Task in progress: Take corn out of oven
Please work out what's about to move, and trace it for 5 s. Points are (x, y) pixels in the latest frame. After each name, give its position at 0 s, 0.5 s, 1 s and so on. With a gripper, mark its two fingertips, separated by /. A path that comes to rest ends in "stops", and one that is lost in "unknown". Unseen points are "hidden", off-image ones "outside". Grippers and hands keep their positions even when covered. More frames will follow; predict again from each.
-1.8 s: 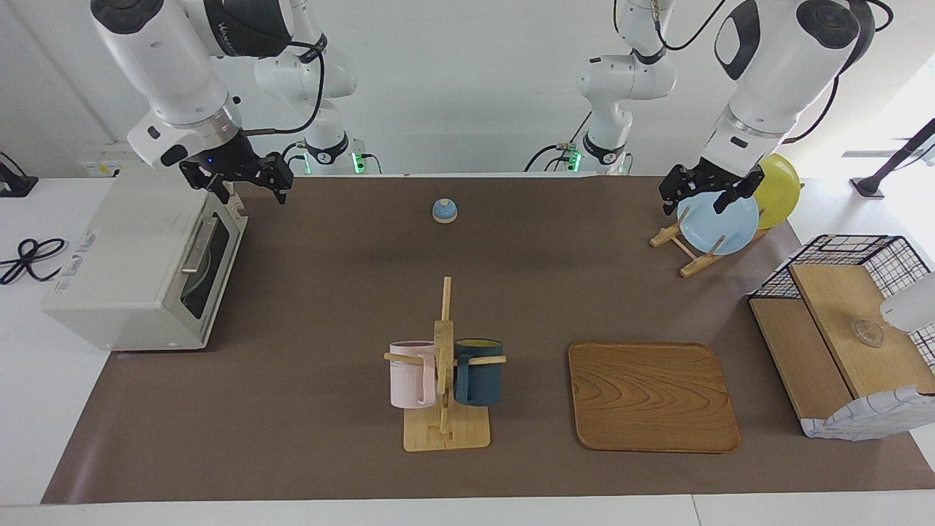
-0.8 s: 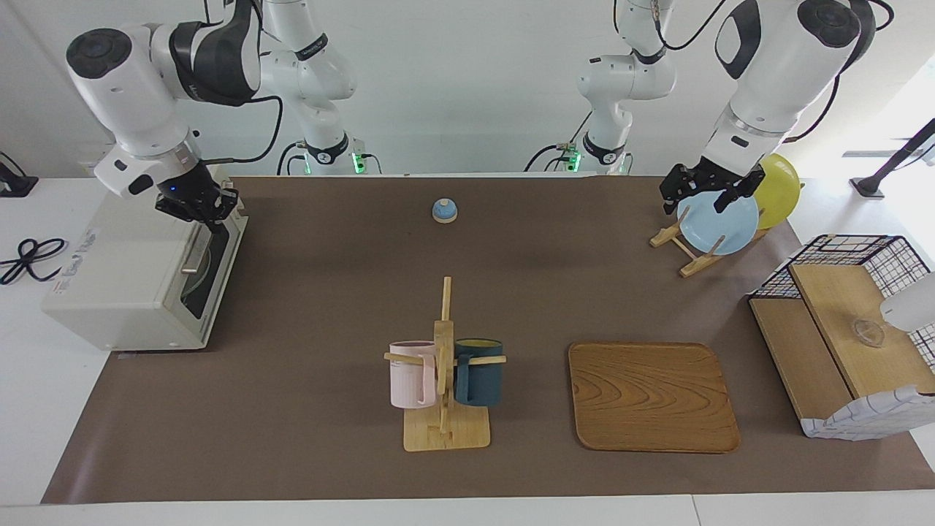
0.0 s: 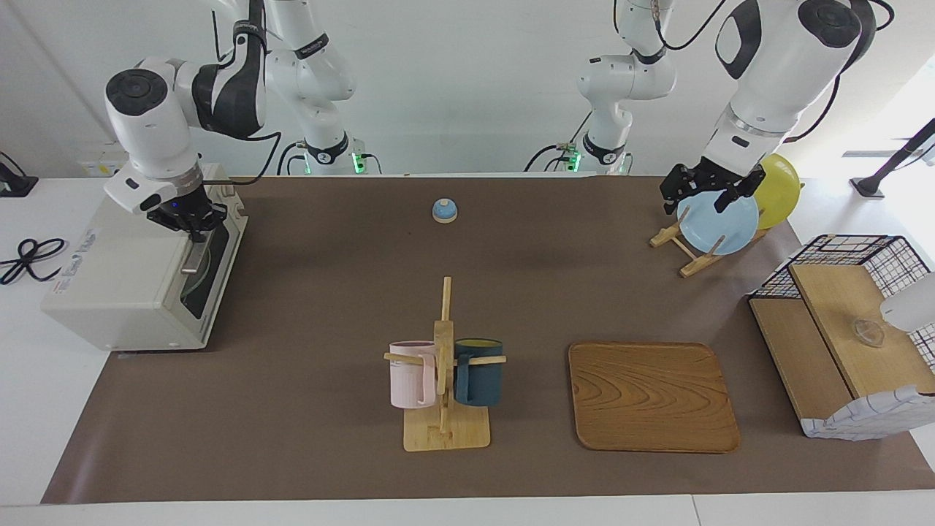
toaster oven door: (210, 270) (211, 270) (219, 269) (233, 271) (251, 280) (257, 288) stops
yellow corn cob: hidden hidden hidden (188, 264) (198, 267) (206, 269) stops
robot's right gripper: (197, 238)/(198, 238) (198, 239)/(199, 239) (227, 243)/(227, 243) (259, 255)/(260, 255) (293, 280)/(293, 280) (299, 290)/(300, 290) (316, 281)/(316, 281) (271, 269)/(289, 269) (247, 261)/(264, 263) (245, 261)/(261, 262) (243, 261)/(256, 262)

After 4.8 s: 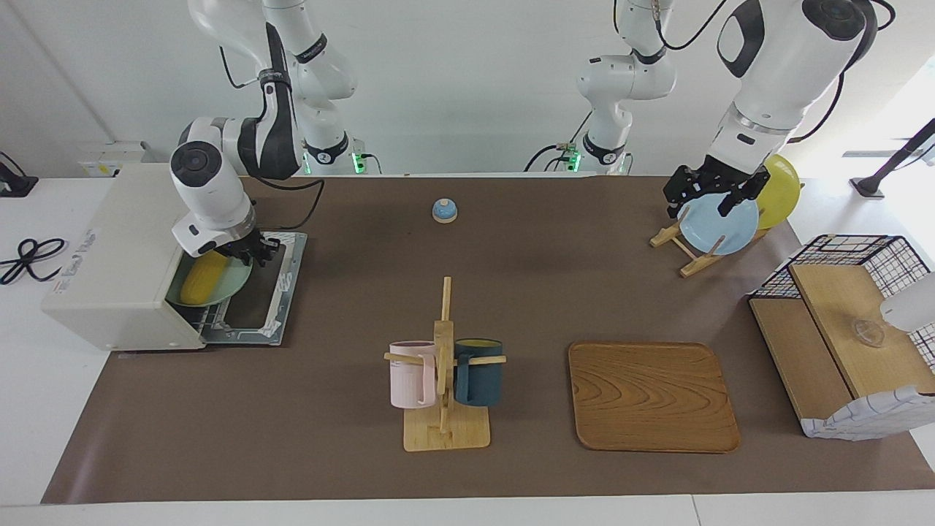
pale green plate: (210, 272) (208, 264) (223, 256) (265, 235) (369, 229) (430, 263) (440, 270) stops
yellow corn cob: (206, 269) (206, 263) (216, 256) (258, 232) (362, 225) (423, 260) (432, 267) (437, 272) stops
robot's left gripper: (675, 215)/(722, 212) (674, 215)/(721, 213) (674, 216)/(721, 214) (674, 216)/(721, 214) (689, 220)/(736, 220) (695, 228)/(741, 228) (703, 233)/(748, 234) (701, 237)/(746, 238) (689, 238)/(734, 241) (610, 242)/(653, 254) (514, 262)/(555, 272)
robot's right gripper: (246, 263)/(261, 264) (248, 260)/(251, 260) (264, 248)/(265, 248) (309, 227)/(310, 227) (410, 225)/(411, 225) (468, 262)/(469, 262) (478, 270)/(479, 270) (475, 273)/(484, 274) (450, 261)/(462, 262) (359, 230)/(372, 231) (283, 201)/(305, 201)

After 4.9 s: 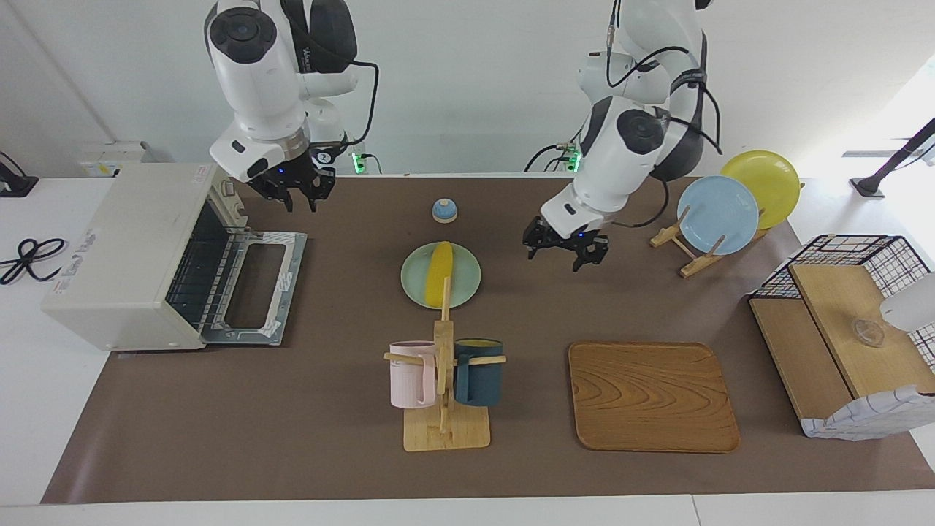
yellow corn cob: (438, 275) (438, 275) (438, 275) (438, 275) (438, 275) (460, 276) (510, 281) (605, 307) (651, 362) (664, 390) (666, 398)
robot's left gripper: (532, 259)/(573, 270) (457, 269)/(495, 277) (426, 272)/(464, 281) (422, 274)/(458, 282) (419, 273)/(455, 281) (426, 279)/(448, 283) (474, 270)/(498, 271) (591, 308)/(615, 308) (641, 366)/(665, 363) (654, 394)/(677, 391) (654, 402)/(677, 399)
robot's right gripper: (290, 208)/(312, 208) (280, 197)/(295, 197) (273, 204)/(295, 202) (250, 206)/(302, 202) stops

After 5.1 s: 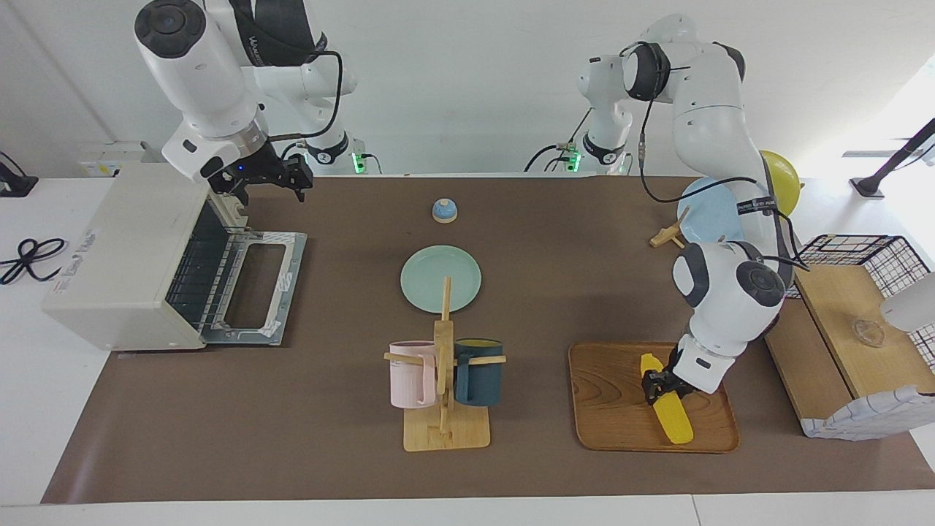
toaster oven door: (257, 288) (257, 288) (257, 288) (257, 288) (257, 288) (257, 288) (257, 288) (253, 284) (234, 271) (214, 269) (211, 270)
robot's left gripper: (654, 403)/(678, 399) (651, 402)/(687, 397) (668, 377)/(711, 372) (699, 317)/(745, 311) (702, 242)/(750, 236) (685, 209)/(731, 203) (686, 213)/(732, 207) (684, 202)/(730, 197) stops
robot's right gripper: (248, 201)/(300, 198) (257, 205)/(299, 202) (309, 249)/(310, 249) (331, 267)/(331, 267) (322, 266)/(322, 266) (313, 265)/(313, 265) (305, 264)/(305, 264) (301, 261)/(302, 261) (265, 244)/(265, 244) (213, 229)/(213, 229) (205, 222)/(206, 222)

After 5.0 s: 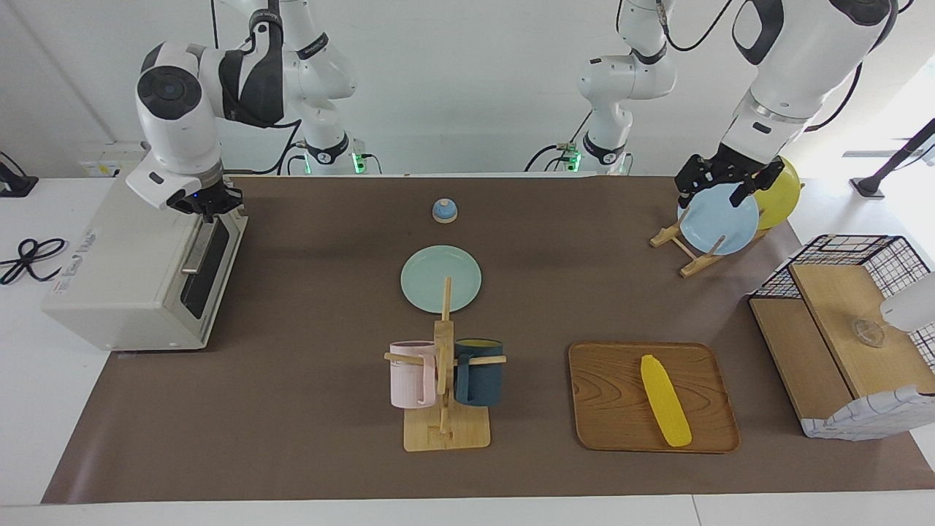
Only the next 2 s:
robot's right gripper: (207, 220)/(208, 220) (239, 197)/(239, 197) (258, 206)/(269, 205) (241, 198)/(291, 195) (235, 192)/(287, 189)

